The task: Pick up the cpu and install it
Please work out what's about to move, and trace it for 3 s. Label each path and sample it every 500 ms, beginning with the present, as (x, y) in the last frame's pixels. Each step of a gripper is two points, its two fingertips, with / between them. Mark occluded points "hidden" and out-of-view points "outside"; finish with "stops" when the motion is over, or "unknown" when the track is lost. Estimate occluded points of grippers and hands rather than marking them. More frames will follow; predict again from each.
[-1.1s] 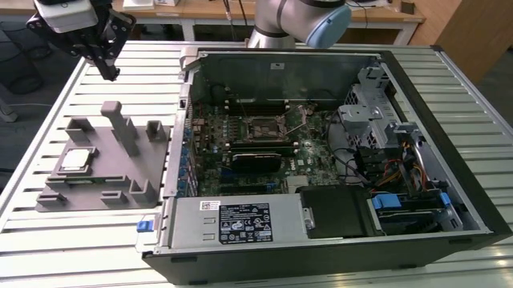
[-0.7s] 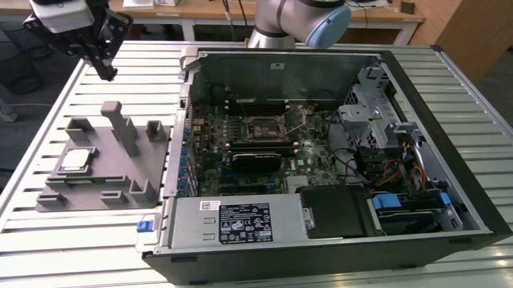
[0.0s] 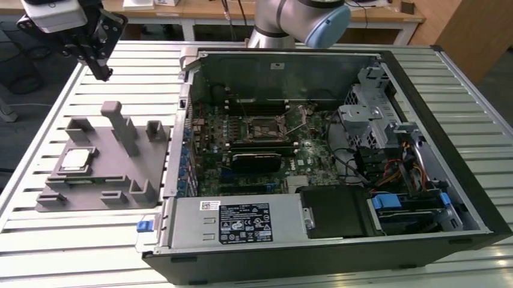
gripper: (108, 83)/(107, 83) (102, 83)/(102, 83) (99, 83)/(99, 83) (96, 84)/(96, 84) (92, 84)/(92, 84) (88, 84)/(88, 84) (84, 84)/(84, 84)

